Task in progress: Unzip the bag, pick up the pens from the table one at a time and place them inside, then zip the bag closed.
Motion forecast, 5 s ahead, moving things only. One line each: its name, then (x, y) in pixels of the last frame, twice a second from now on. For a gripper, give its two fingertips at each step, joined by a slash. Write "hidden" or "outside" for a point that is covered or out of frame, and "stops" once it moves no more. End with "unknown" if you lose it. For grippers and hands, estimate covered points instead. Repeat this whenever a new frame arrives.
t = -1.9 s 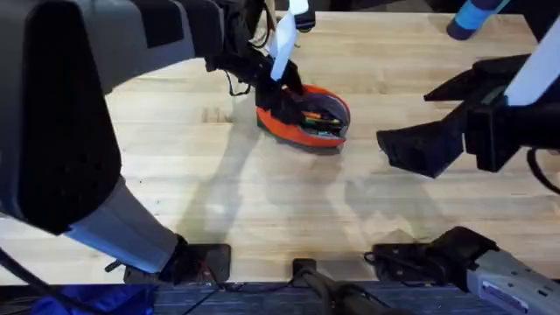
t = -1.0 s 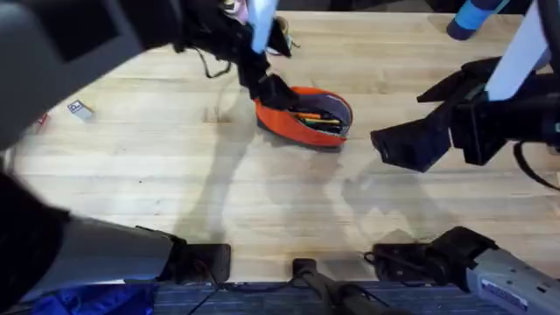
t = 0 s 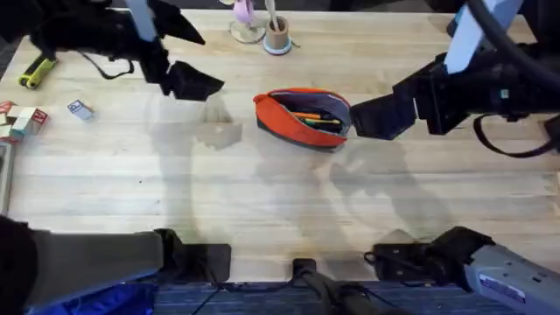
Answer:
robot's left gripper: (206, 42)/(224, 79) (218, 68)/(226, 102) (225, 80)/(230, 112) stops
robot's right gripper: (352, 108)/(397, 83) (347, 86)/(393, 61) (332, 60)/(379, 40) (273, 84)/(312, 62) (252, 108)/(287, 71) (247, 99)/(280, 64) (247, 98)/(279, 62) (240, 100)/(271, 66) (233, 98)/(263, 66) (244, 99)/(272, 71) (252, 98)/(268, 81)

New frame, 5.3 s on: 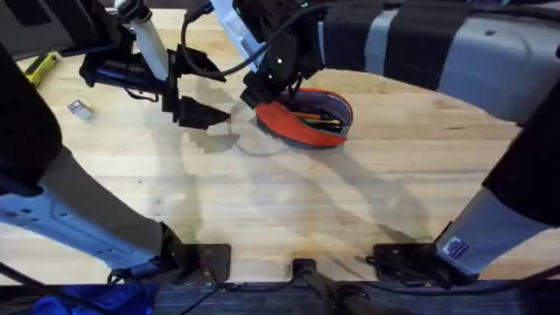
robot's right gripper: (256, 94)/(264, 85) (260, 89)/(260, 89) (260, 88)/(260, 88) (258, 69)/(258, 69) (249, 90)/(273, 62) (257, 106)/(281, 71) (250, 102)/(274, 66) (246, 104)/(270, 68) (244, 108)/(265, 72) (249, 106)/(270, 72) (251, 104)/(268, 78)

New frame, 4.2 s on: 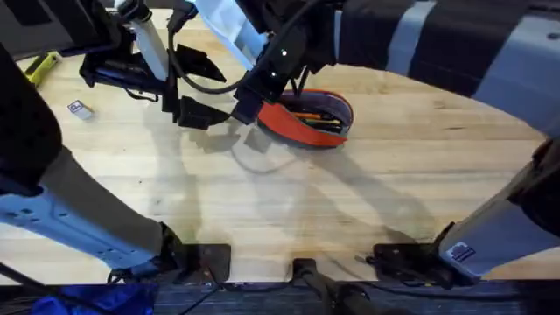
robot's left gripper: (226, 80)/(230, 111) (226, 80)/(230, 111) (226, 80)/(230, 111) (226, 80)/(230, 111) (226, 80)/(230, 111) (226, 80)/(230, 111) (228, 82)/(232, 113) (239, 87)/(241, 117) (252, 92)/(253, 119) (266, 89)/(266, 118) (270, 96)/(270, 100)
robot's right gripper: (243, 106)/(264, 71) (250, 108)/(270, 75) (252, 103)/(267, 80) (255, 95)/(261, 86) (258, 91)/(258, 91) (258, 80)/(258, 80) stops

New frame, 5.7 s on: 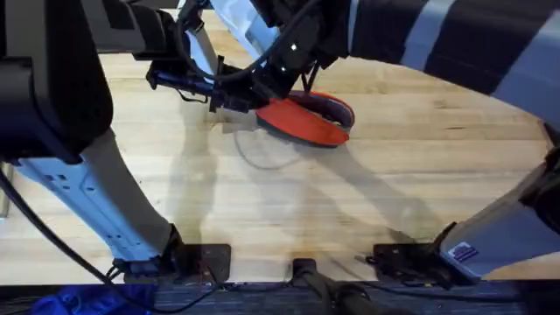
robot's left gripper: (270, 98)/(270, 99) (270, 99)/(270, 99) (270, 100)/(270, 100) (270, 100)/(270, 100) (270, 84)/(270, 114) (254, 88)/(256, 115) (225, 89)/(231, 111) stops
robot's right gripper: (266, 83)/(266, 83) (284, 75)/(284, 75) (287, 73)/(287, 73) (265, 79)/(301, 55) (264, 77)/(302, 56) (257, 79)/(297, 60) (247, 78)/(289, 67) (245, 75)/(289, 73) (247, 83)/(283, 81) (254, 86)/(275, 85) (262, 87)/(263, 87)

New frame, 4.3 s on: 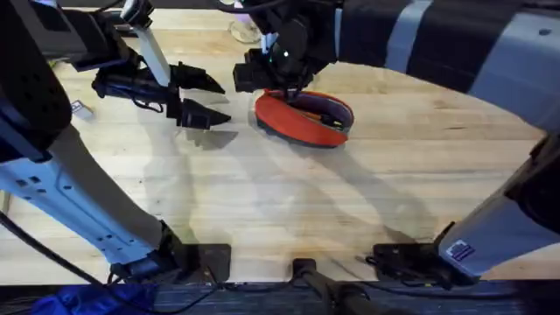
robot's left gripper: (225, 91)/(230, 113) (225, 91)/(230, 113) (225, 91)/(230, 113) (225, 91)/(230, 113) (236, 93)/(240, 116) (260, 94)/(261, 121) (269, 96)/(269, 121) (269, 107)/(269, 107) (273, 107)/(273, 107) (268, 104)/(268, 105) (263, 103)/(263, 103)
robot's right gripper: (252, 86)/(278, 84) (258, 88)/(267, 87) (262, 87)/(263, 87) (261, 85)/(261, 85) (261, 81)/(261, 81) (263, 83)/(263, 83) (263, 83)/(263, 83) (272, 88)/(272, 88) (293, 89)/(293, 89) (346, 73)/(346, 73) (352, 64)/(353, 64)

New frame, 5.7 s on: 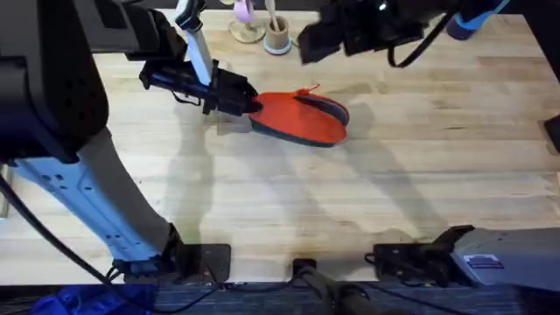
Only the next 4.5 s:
robot's right gripper: (316, 53)/(364, 42) (305, 79)/(343, 41) (297, 93)/(327, 54) (294, 96)/(322, 62) (291, 99)/(316, 68) (288, 104)/(311, 76) (292, 98)/(299, 90) (296, 94)/(296, 94) (298, 95)/(298, 95) (304, 95)/(304, 95)

